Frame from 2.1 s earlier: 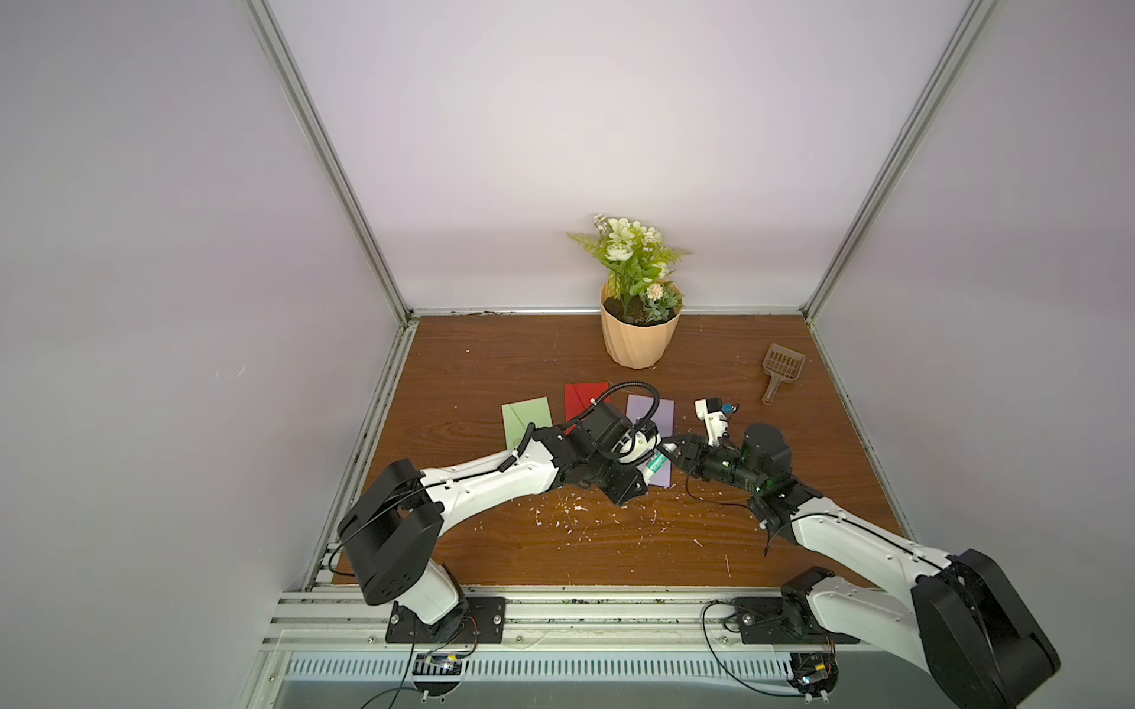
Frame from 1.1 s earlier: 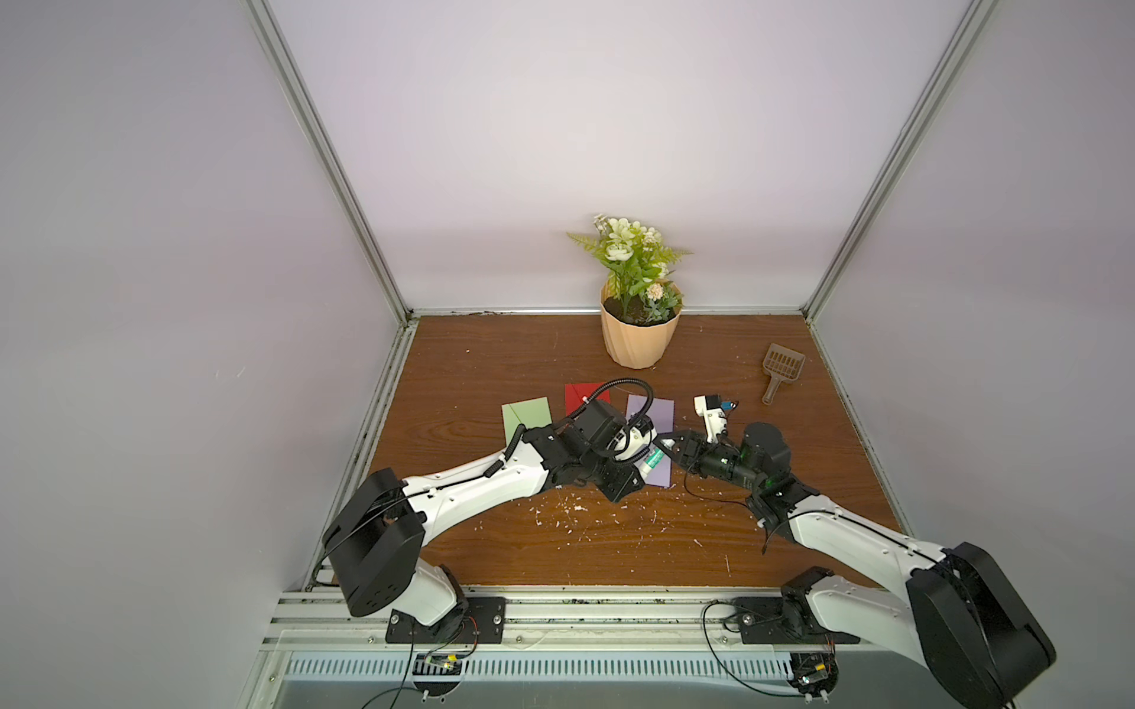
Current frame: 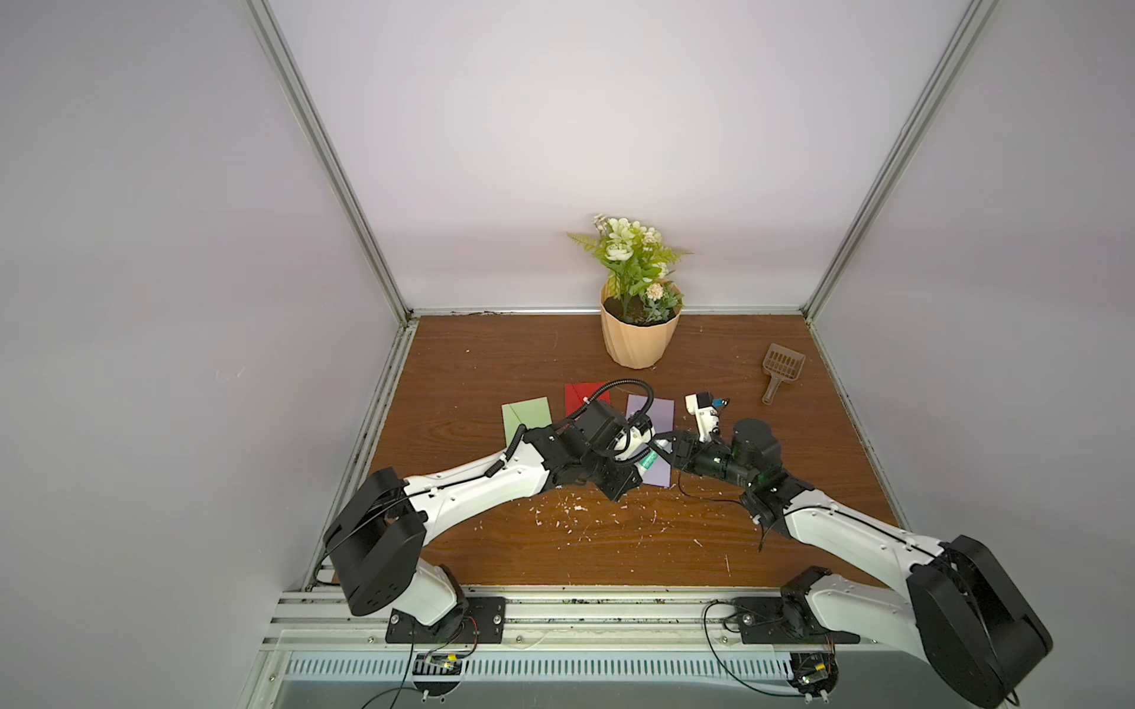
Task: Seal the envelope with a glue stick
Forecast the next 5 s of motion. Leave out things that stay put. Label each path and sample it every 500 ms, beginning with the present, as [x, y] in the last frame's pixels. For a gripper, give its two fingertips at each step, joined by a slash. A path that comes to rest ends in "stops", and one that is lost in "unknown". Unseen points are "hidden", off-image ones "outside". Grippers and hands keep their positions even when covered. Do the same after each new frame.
green and white glue stick: [651, 456] [645, 452] [639, 448] [635, 446] [638, 449] [645, 453] [672, 453] [708, 450] [717, 454] [720, 458] [722, 463]
white glue stick cap: [640, 470] [633, 465] [625, 461] [619, 457] hidden hidden [665, 466] [705, 462] [716, 466] [721, 471] [724, 479]
robot's left gripper: [631, 472]/[639, 479] [625, 464]/[633, 471] [623, 464]/[631, 471] [620, 464]/[628, 471] [614, 462]/[623, 468] [625, 432]/[650, 452] [611, 430]/[645, 456] [549, 435]/[589, 446] [507, 429]/[548, 430] [495, 425]/[537, 424] [471, 415]/[512, 409]
robot's right gripper: [643, 446]/[644, 447] [635, 443]/[637, 444] [632, 443]/[634, 444] [625, 443]/[627, 444] [620, 446]/[623, 447] [633, 445]/[636, 447] [667, 434]/[670, 436] [700, 430]/[705, 432] [712, 438]/[718, 439] [708, 442]/[717, 444] [707, 427]/[729, 431]

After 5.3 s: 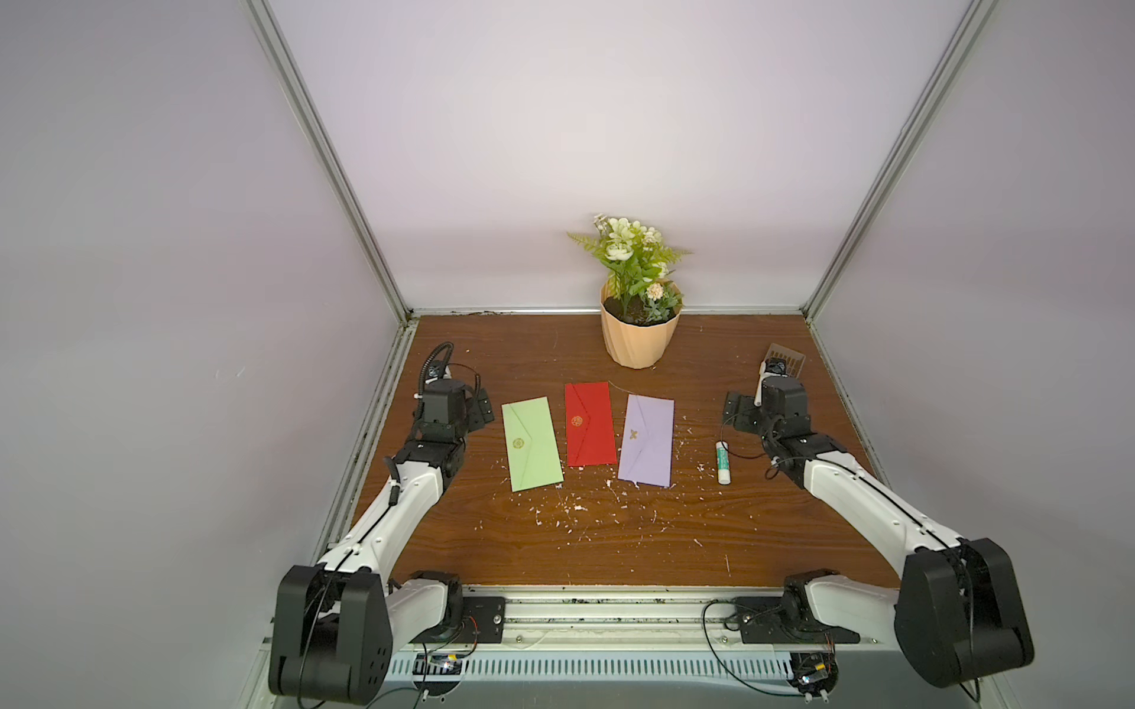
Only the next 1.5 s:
robot's left gripper: [436, 408]/[478, 394] [418, 421]/[461, 409] [434, 427]/[477, 419] [430, 418]/[474, 409]
robot's right gripper: [729, 395]/[768, 402] [772, 416]/[813, 432] [760, 414]/[802, 424] [737, 419]/[776, 423]

